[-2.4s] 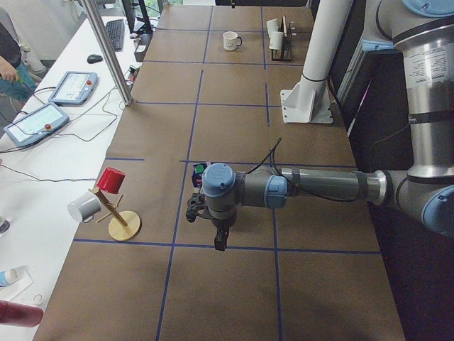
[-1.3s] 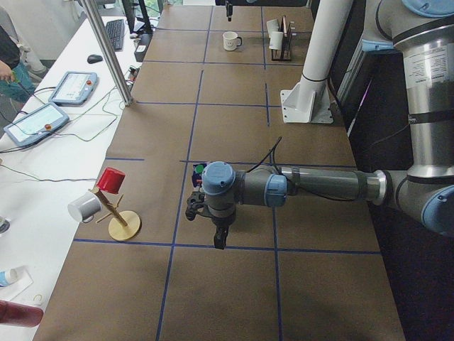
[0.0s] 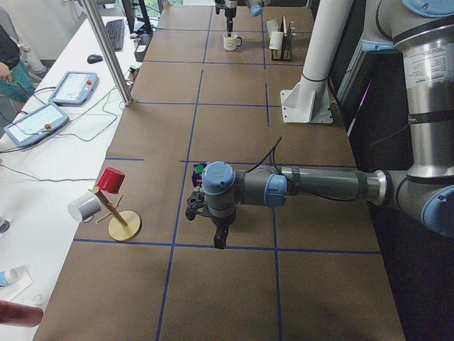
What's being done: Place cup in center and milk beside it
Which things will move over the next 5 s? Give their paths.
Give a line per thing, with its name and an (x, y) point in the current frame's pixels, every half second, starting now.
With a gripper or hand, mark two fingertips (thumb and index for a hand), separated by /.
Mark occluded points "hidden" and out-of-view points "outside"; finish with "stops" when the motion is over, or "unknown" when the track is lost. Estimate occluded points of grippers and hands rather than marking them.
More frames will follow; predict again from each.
white mug with dark handle: (231, 41) (231, 41) (229, 44) (221, 52) (213, 60) (212, 72) (212, 85) (213, 94) stops
human hand on the left: (11, 76)/(9, 80) (10, 76)/(8, 81) (9, 77)/(7, 81) (8, 78)/(6, 82) (7, 79)/(5, 83) (12, 83)/(10, 87) (18, 88)/(15, 92) (21, 90)/(18, 95) (17, 86)/(14, 91) (13, 83)/(10, 87) (11, 82)/(9, 86)
robot's left gripper: (223, 245)/(229, 220) (223, 245)/(229, 221) (223, 245)/(229, 220) (222, 244)/(228, 220) (222, 244)/(228, 220) (222, 244)/(228, 219) (222, 245)/(229, 220) (223, 245)/(229, 221) (222, 246)/(228, 222) (210, 236)/(218, 213) (193, 225)/(203, 203)
robot's right gripper: (230, 38)/(229, 32) (230, 41)/(229, 37) (229, 41)/(229, 40) (222, 43)/(222, 42) (212, 55)/(212, 55) (207, 78)/(207, 77) (212, 89)/(212, 89) (212, 92)/(213, 89) (203, 75)/(206, 67) (203, 45)/(205, 37) (215, 21)/(213, 13)

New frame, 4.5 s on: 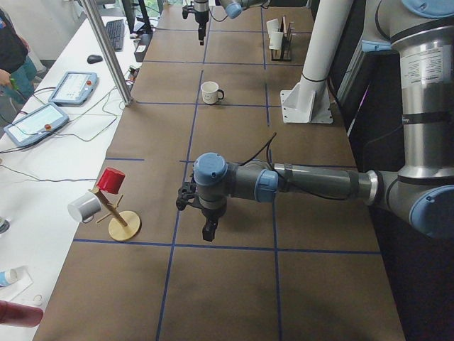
blue and white milk carton: (204, 182) (204, 182) (204, 182) (204, 182) (204, 182) (204, 182) (203, 181) (202, 179) (199, 152) (200, 121) (208, 95)
robot's left gripper: (212, 238)/(220, 214) (194, 226)/(204, 203) (188, 218)/(199, 196) (185, 194)/(196, 173) (194, 175)/(200, 156) (201, 176)/(206, 157) (202, 183)/(207, 165) (203, 178)/(205, 169) (193, 154)/(195, 147) (200, 114)/(201, 107) (209, 90)/(209, 85)
robot's right gripper: (203, 47)/(205, 39) (214, 22)/(212, 15) (230, 8)/(227, 2) (240, 5)/outside stops

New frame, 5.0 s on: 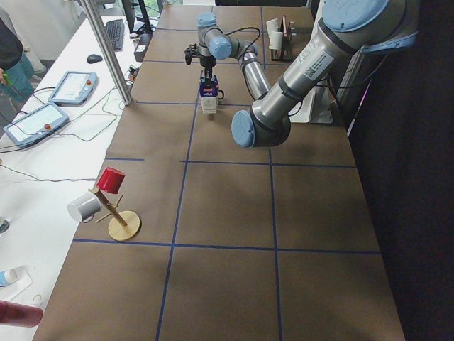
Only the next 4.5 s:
human hand on the left: (6, 77)/(4, 82) (5, 77)/(3, 81) (5, 77)/(3, 81) (6, 77)/(4, 82) (7, 78)/(4, 82) (7, 78)/(5, 83) (8, 73)/(7, 78) (10, 65)/(9, 71) (12, 57)/(11, 65) (13, 62)/(12, 69)
human hand on the right: outside outside outside outside outside outside outside outside (31, 28)/(34, 36) (28, 19)/(29, 25)
robot's left gripper: (209, 90)/(209, 85) (210, 89)/(210, 84) (211, 90)/(211, 83) (210, 86)/(212, 75) (202, 96)/(208, 84) (189, 143)/(200, 128) (194, 201)/(206, 180) (212, 247)/(221, 222) (218, 254)/(226, 228) (216, 257)/(225, 230)

